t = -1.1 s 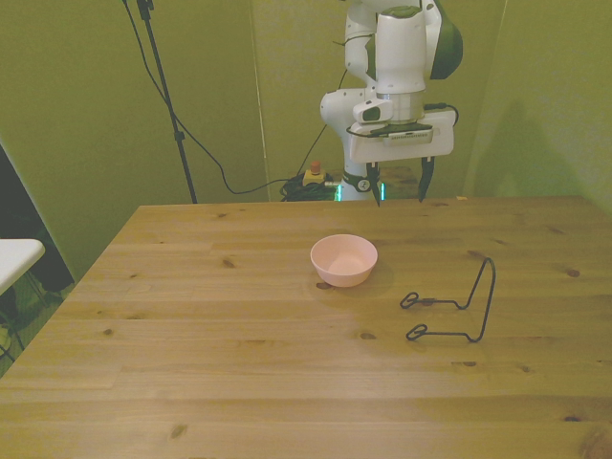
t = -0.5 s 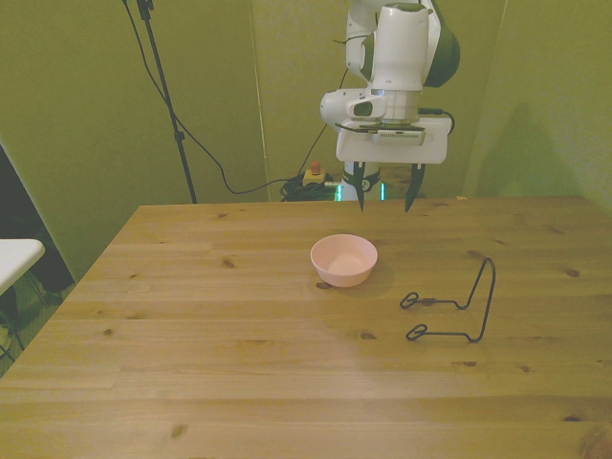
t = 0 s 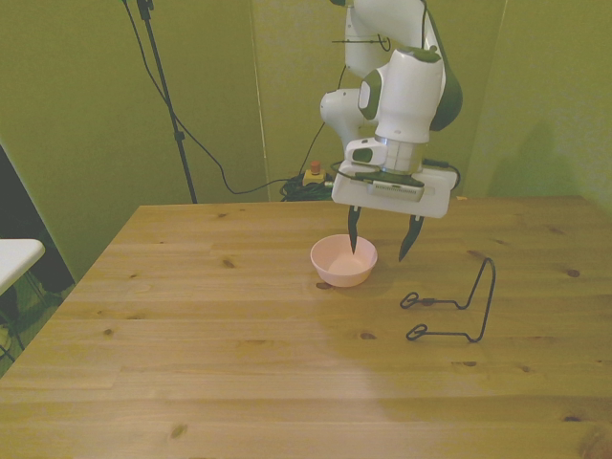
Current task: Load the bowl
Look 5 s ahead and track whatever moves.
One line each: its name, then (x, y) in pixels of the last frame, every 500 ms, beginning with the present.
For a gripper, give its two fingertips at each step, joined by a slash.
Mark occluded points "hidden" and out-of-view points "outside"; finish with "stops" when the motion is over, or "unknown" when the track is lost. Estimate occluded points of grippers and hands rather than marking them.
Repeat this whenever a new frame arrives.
pink bowl: (344, 260) (344, 260) (349, 258) (353, 255) (358, 252) (390, 251) (422, 249) (443, 250) (449, 258) (461, 270) (472, 283)
black wire rack: (453, 305) (453, 305) (453, 305) (453, 305) (453, 305) (453, 305) (453, 305) (453, 305) (456, 305) (461, 307) (467, 308)
robot gripper: (354, 254)/(400, 261) (355, 273)/(398, 281) (364, 263)/(395, 272) (374, 253)/(393, 262) (383, 244)/(390, 252) (414, 236)/(422, 242) (444, 229)/(453, 232) (463, 227)/(473, 228) (468, 234)/(479, 235) (480, 246)/(490, 245) (491, 258)/(502, 256)

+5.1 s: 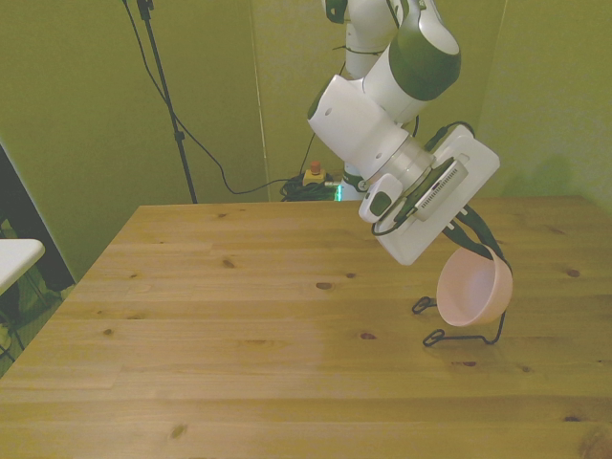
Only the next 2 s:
pink bowl: (474, 286) (470, 290) (466, 295) stops
robot gripper: (493, 260)/(504, 258) (489, 264)/(499, 261) (485, 269)/(494, 263) (472, 272)/(487, 255) (422, 247)/(457, 224)

